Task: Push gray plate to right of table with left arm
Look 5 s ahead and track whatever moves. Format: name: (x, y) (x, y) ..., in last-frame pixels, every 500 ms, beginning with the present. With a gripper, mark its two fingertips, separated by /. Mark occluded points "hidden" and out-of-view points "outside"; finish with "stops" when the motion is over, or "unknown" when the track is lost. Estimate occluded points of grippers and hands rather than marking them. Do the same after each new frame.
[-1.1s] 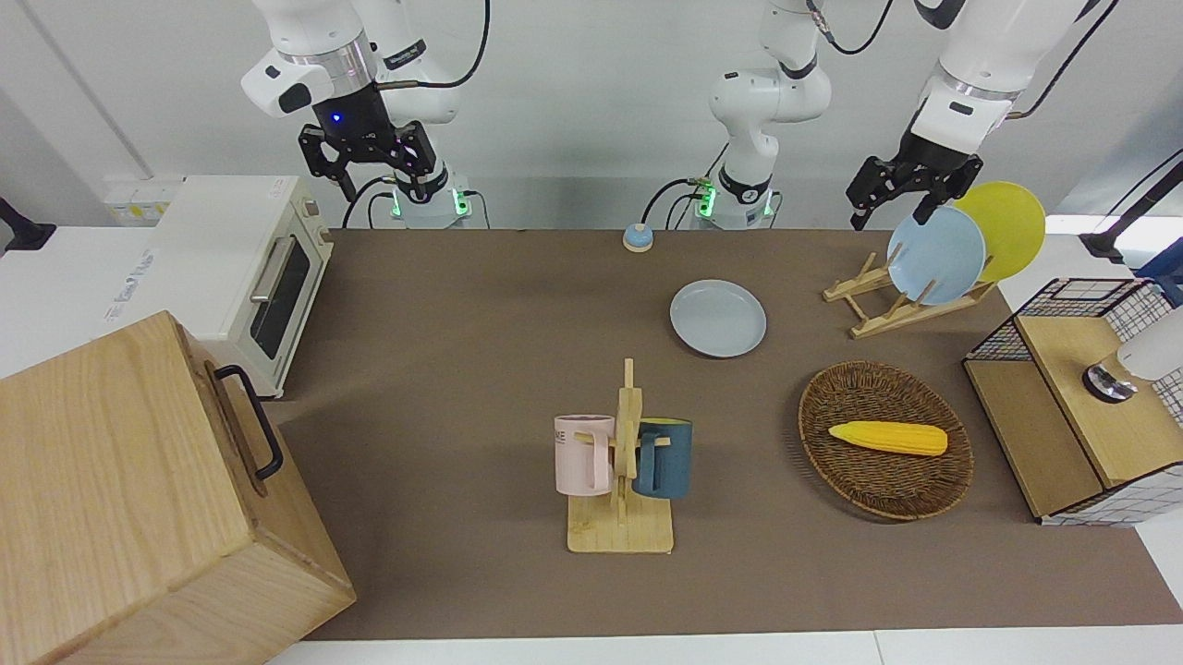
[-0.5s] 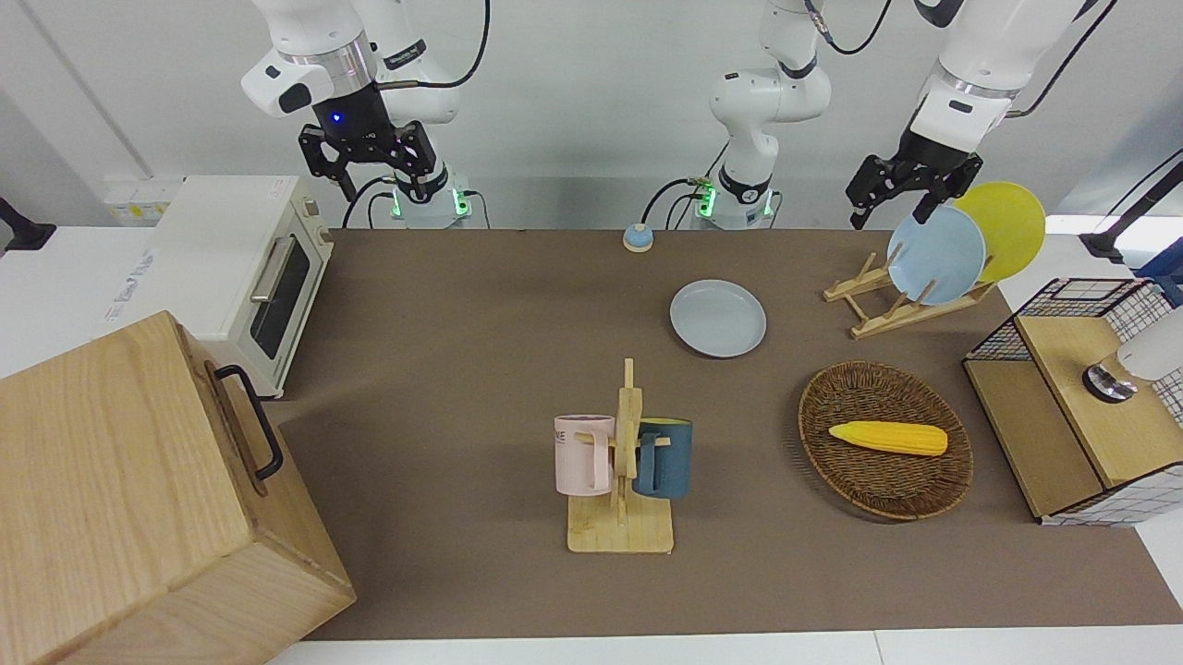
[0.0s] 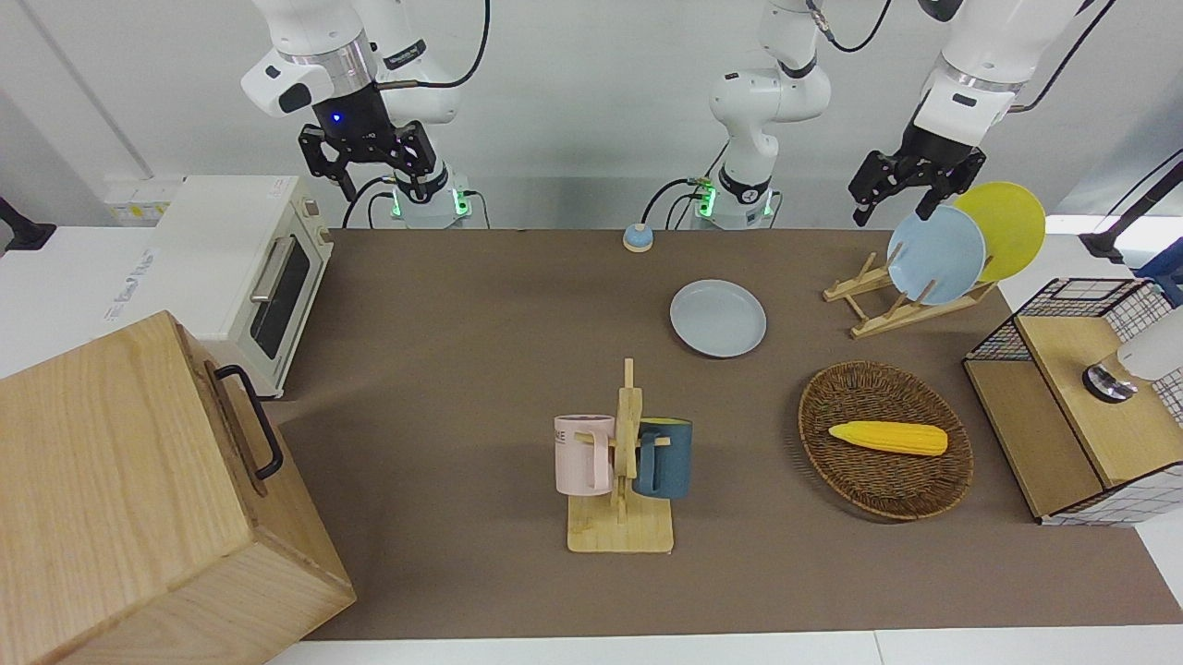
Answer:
robot's left gripper: (862, 221)/(920, 215) (860, 224)/(917, 218) (848, 244)/(903, 238) (812, 288)/(859, 282) (787, 309)/(829, 302) (797, 307)/(838, 301) (773, 315)/(810, 310) (747, 313)/(782, 309) (739, 311)/(771, 308) (746, 311)/(755, 311) (751, 311)/(752, 311)

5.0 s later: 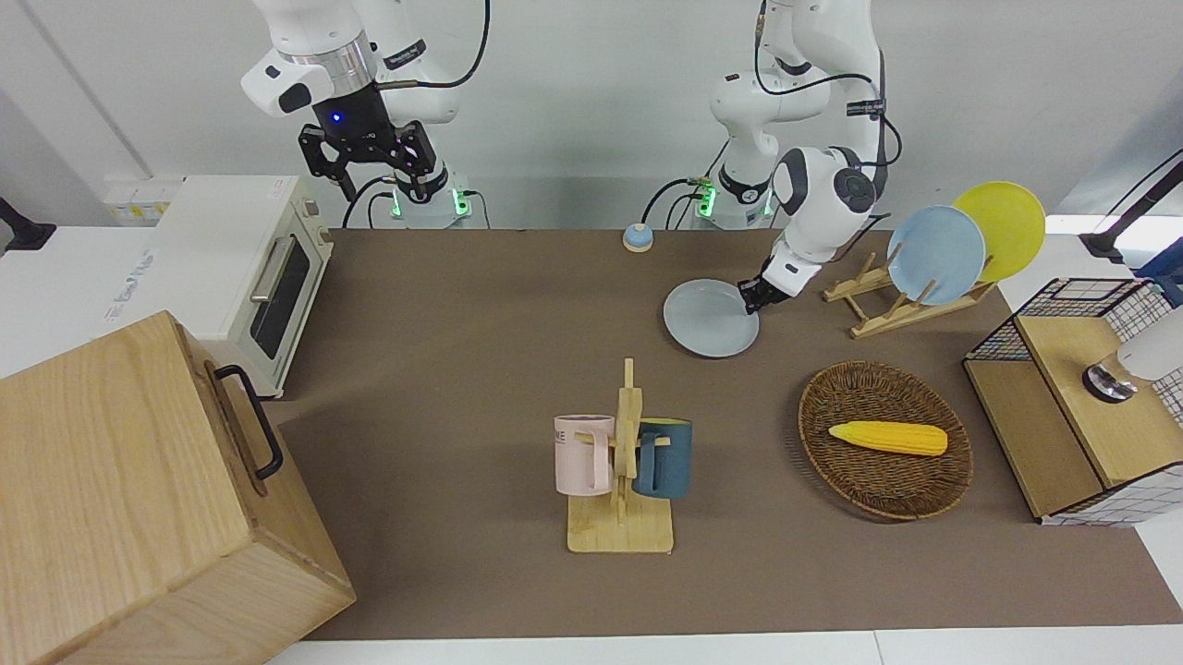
gray plate: (710, 318) (668, 314) (640, 314) (548, 318) (529, 318) (509, 318) (497, 318) stops
robot's left gripper: (751, 311)/(752, 311) (710, 309)/(711, 309) (647, 308)/(648, 308) (589, 312)/(591, 312) (551, 310)/(552, 310) (538, 312)/(547, 312) (529, 301)/(569, 299) (591, 288)/(632, 283) (690, 285)/(735, 279) (790, 265)/(843, 258) (843, 243)/(897, 235)

